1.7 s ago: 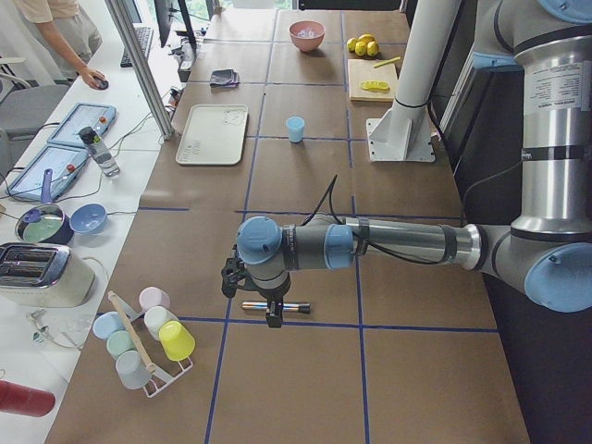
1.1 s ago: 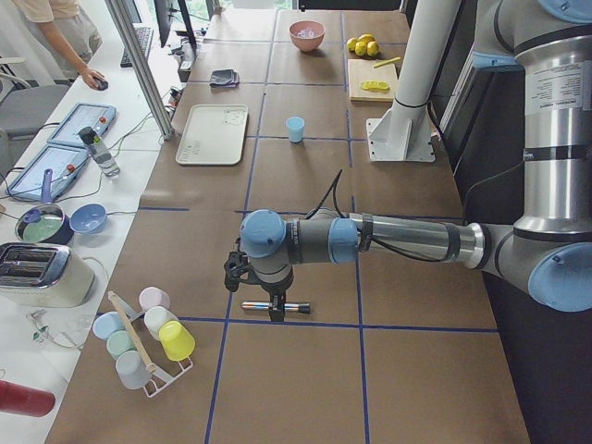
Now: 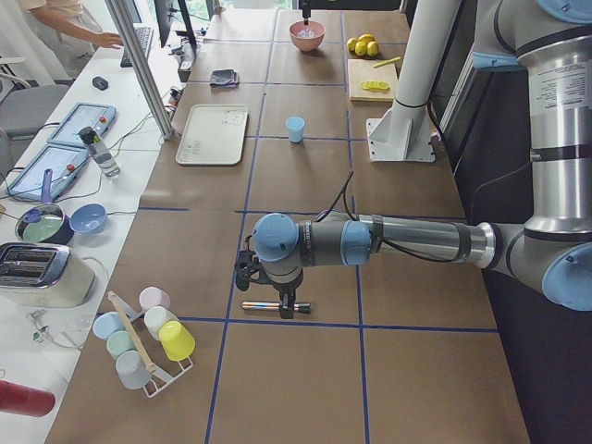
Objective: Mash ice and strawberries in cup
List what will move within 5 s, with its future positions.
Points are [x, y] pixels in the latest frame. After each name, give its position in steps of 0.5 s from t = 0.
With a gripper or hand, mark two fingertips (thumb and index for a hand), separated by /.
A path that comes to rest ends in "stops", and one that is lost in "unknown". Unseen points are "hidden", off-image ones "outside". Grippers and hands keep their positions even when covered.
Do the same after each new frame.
hand on the right: [117, 38]/[125, 42] [123, 35]/[131, 38] [129, 31]/[136, 34] [130, 31]/[139, 33] [116, 51]/[123, 55] [100, 74]/[105, 78] [99, 76]/[104, 79] [99, 75]/[104, 78] [107, 62]/[112, 66] [118, 44]/[123, 49] [115, 48]/[120, 53]
robot's right gripper: [309, 29]/[312, 21] [312, 36]/[316, 28] [313, 38]/[318, 31] [314, 41]/[318, 34] [314, 41]/[317, 37] [312, 38]/[313, 36] [307, 38]/[308, 36] [301, 60]/[303, 59] [295, 98]/[298, 97] [295, 115]/[299, 114] [297, 118]/[300, 117]

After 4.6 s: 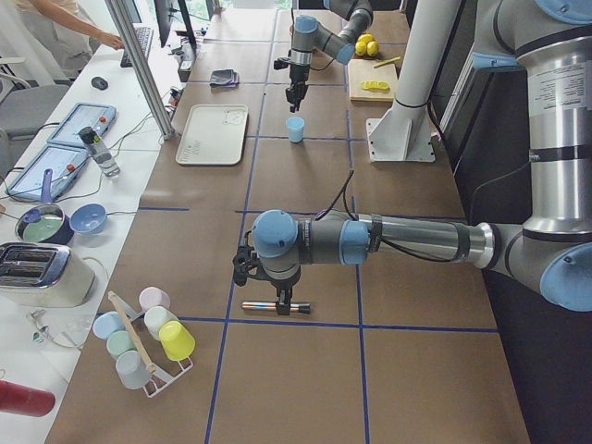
hand on the right: [120, 40]/[126, 44] [113, 51]/[119, 56] [106, 62]/[111, 67] [99, 73]/[104, 79] [97, 73]/[103, 78] [96, 72]/[103, 77] [96, 41]/[102, 45] [94, 21]/[100, 25] [92, 23]/[97, 27] [90, 24]/[95, 30] outside
robot's right gripper: [296, 117]/[299, 115] [296, 118]/[301, 116] [293, 110]/[303, 106] [291, 66]/[299, 61] [303, 37]/[306, 30] [309, 30]/[309, 23] [308, 33]/[307, 25] [308, 39]/[306, 31] [308, 41]/[306, 34] stops

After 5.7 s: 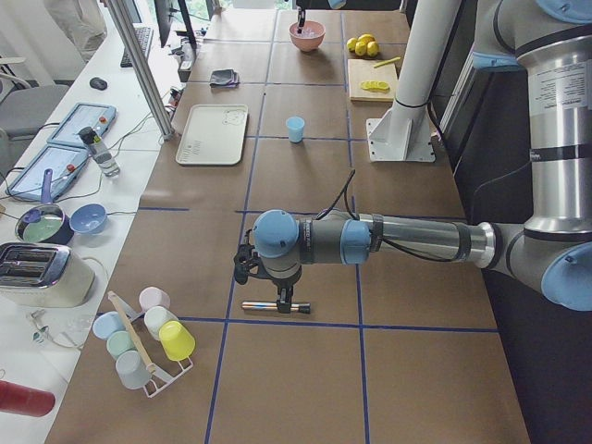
robot's right gripper: [300, 44]/[301, 42] [298, 72]/[300, 71] [300, 103]/[303, 102] [297, 117]/[300, 115] [296, 120]/[304, 116] [290, 91]/[300, 86] [299, 50]/[304, 44] [310, 31]/[311, 23] [313, 33]/[315, 25] stops

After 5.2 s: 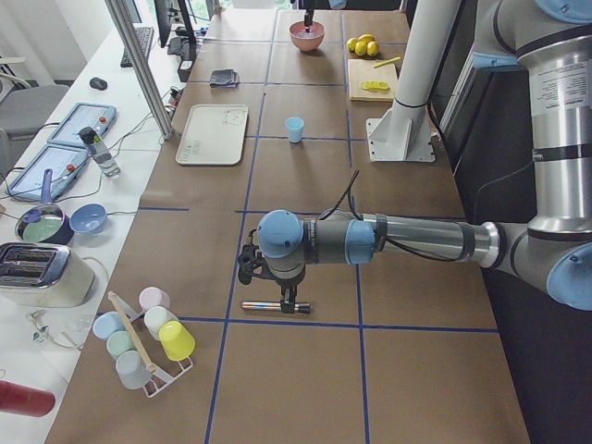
robot's left gripper: [291, 304]/[294, 271] [291, 304]/[294, 271] [291, 304]/[294, 270] [293, 299]/[296, 266] [293, 298]/[296, 264] [293, 297]/[296, 264] [293, 297]/[296, 264] [293, 297]/[296, 263] [289, 276]/[294, 246] [290, 249]/[293, 225] [291, 240]/[293, 220]
robot's right gripper: [310, 36]/[313, 29] [311, 36]/[312, 33] [309, 33]/[310, 31] [298, 36]/[300, 35] [296, 70]/[299, 69] [295, 110]/[299, 109] [296, 118]/[300, 117] [292, 116]/[303, 112] [288, 85]/[301, 82] [291, 61]/[300, 57] [291, 59]/[300, 55]

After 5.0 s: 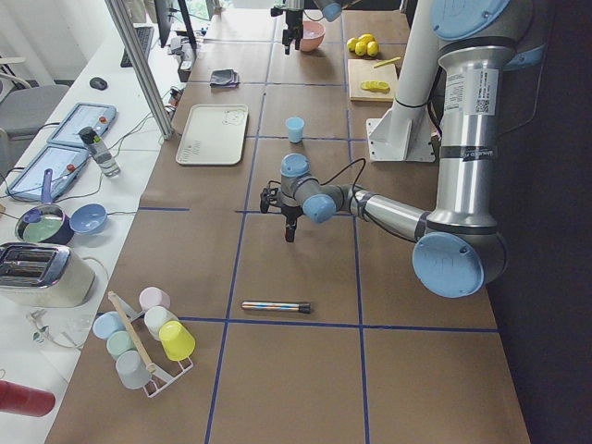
robot's left gripper: [291, 240]/[293, 220] [290, 244]/[293, 224] [289, 245]/[292, 227] [289, 242]/[291, 230] [281, 198]/[282, 192] [297, 139]/[297, 132] [302, 124]/[302, 118] [298, 120]/[298, 114] [296, 122]/[295, 112] [294, 133]/[293, 114] [284, 176]/[286, 156]

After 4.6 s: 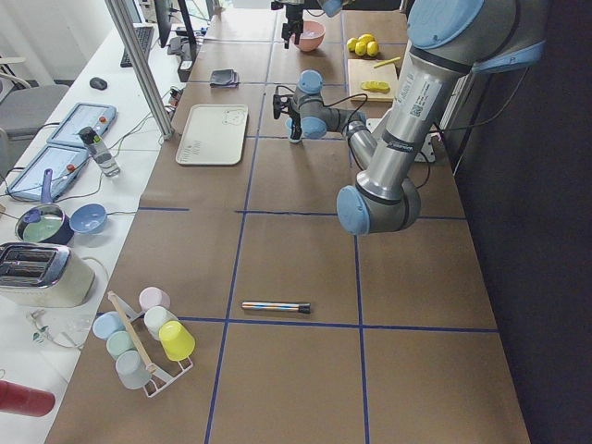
steel muddler with black tip: [276, 306] [276, 306] [276, 306] [276, 306] [276, 306] [276, 306] [276, 306] [276, 306] [275, 304] [279, 276] [293, 201]
robot's left gripper: [293, 140]/[292, 121] [280, 190]/[283, 169] [259, 254]/[266, 232] [255, 296]/[261, 271] [256, 310]/[261, 285] [257, 316]/[262, 290] [260, 319]/[263, 294] [261, 319]/[264, 296] [263, 315]/[265, 302] [262, 289]/[264, 281] [263, 205]/[265, 198]
robot's right gripper: [290, 53]/[299, 49] [290, 52]/[299, 47] [286, 43]/[295, 38] [286, 37]/[295, 33] stops

